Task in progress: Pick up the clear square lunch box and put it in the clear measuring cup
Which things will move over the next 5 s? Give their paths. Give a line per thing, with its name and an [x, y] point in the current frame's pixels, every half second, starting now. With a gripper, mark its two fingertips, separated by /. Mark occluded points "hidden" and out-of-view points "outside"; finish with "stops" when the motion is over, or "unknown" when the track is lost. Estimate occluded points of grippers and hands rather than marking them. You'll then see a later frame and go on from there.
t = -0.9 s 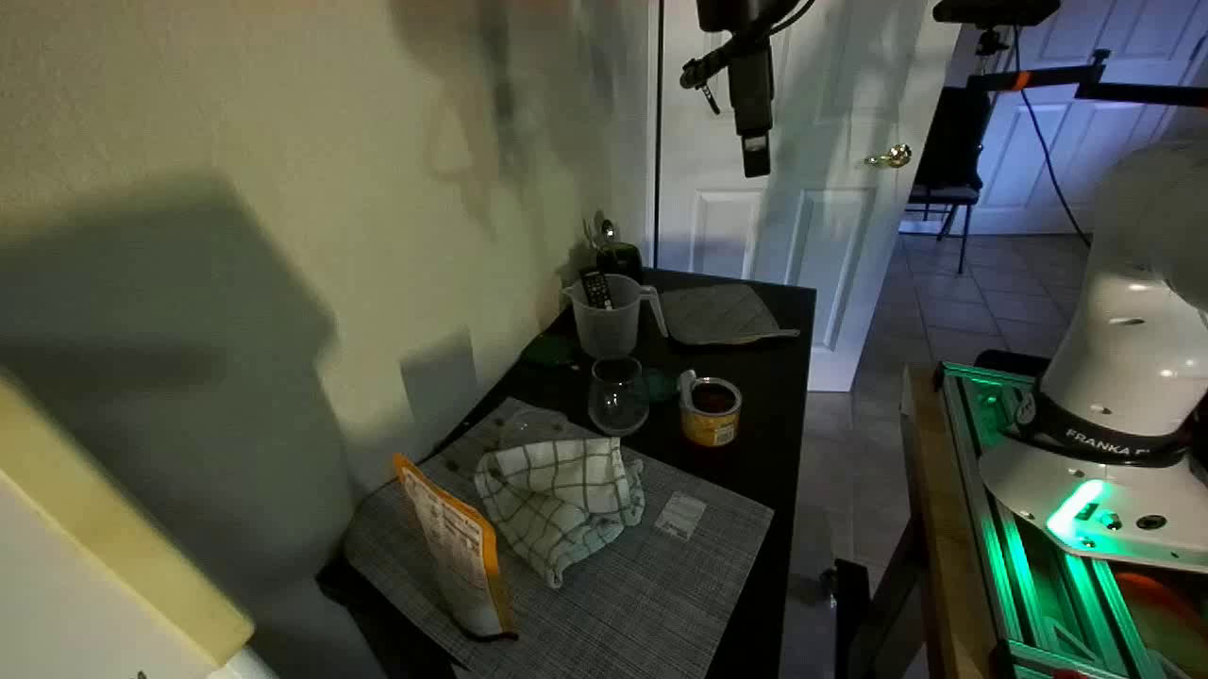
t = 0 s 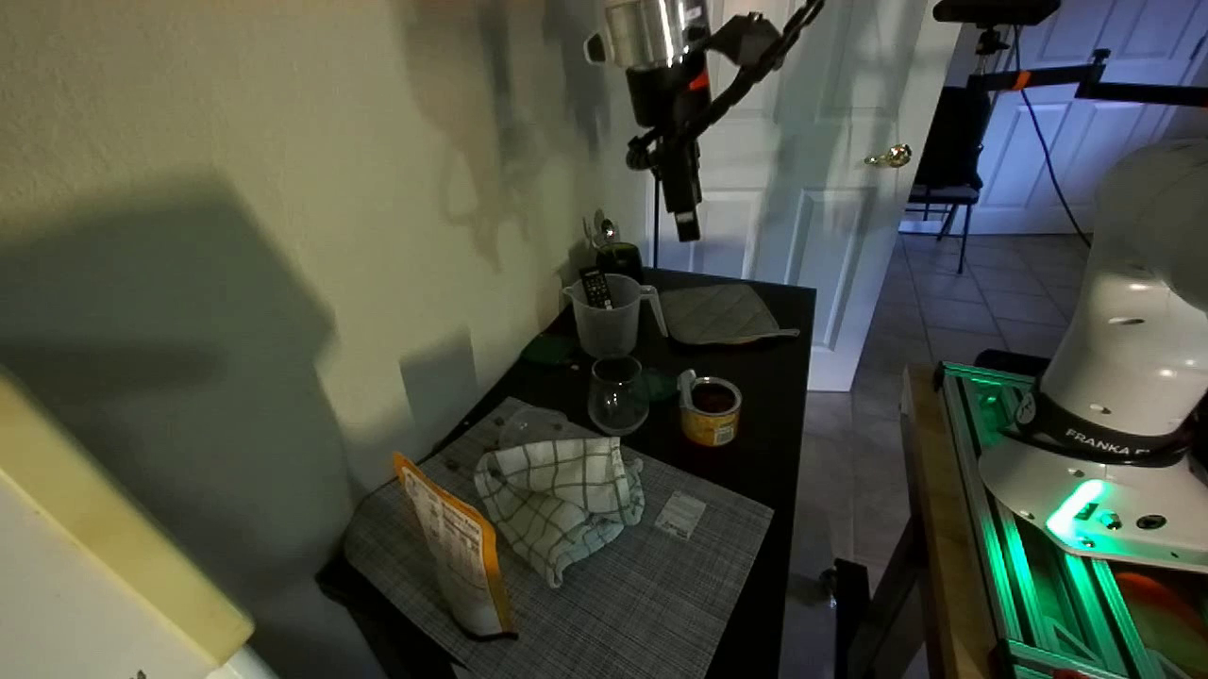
gripper: [692, 204]/[690, 239] [685, 207]/[681, 242] [583, 234]/[570, 273] [563, 327]/[551, 371] [566, 352]/[555, 398] [546, 354]/[532, 397] [537, 396]/[525, 442] [532, 424]/[525, 452] [525, 439]/[518, 466] [517, 447]/[512, 465] [509, 443]/[507, 447]

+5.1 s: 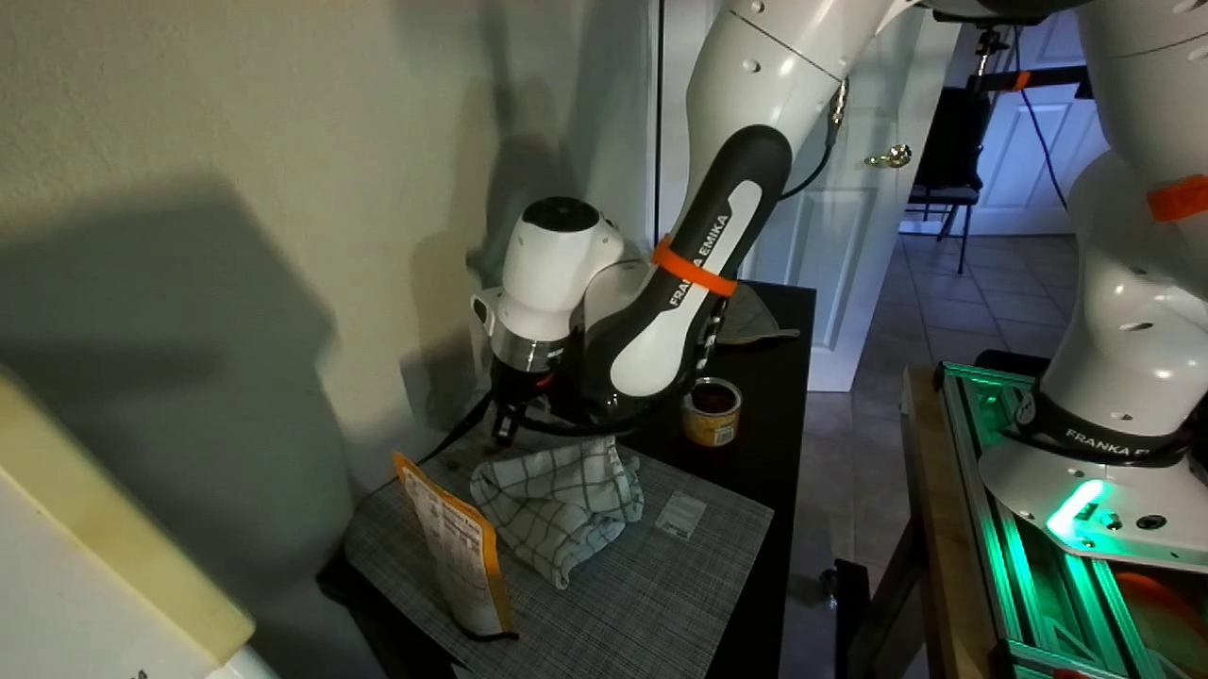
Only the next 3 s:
small clear square lunch box: [517, 422] [526, 359] [595, 257] [607, 261] [619, 266] [613, 288] [606, 302]
gripper: [506, 438]/[504, 441] [501, 371]/[499, 375] [567, 263]/[565, 265] [593, 245]/[591, 247] [593, 270]/[591, 272] [589, 286]/[587, 287] [587, 286]/[578, 294]

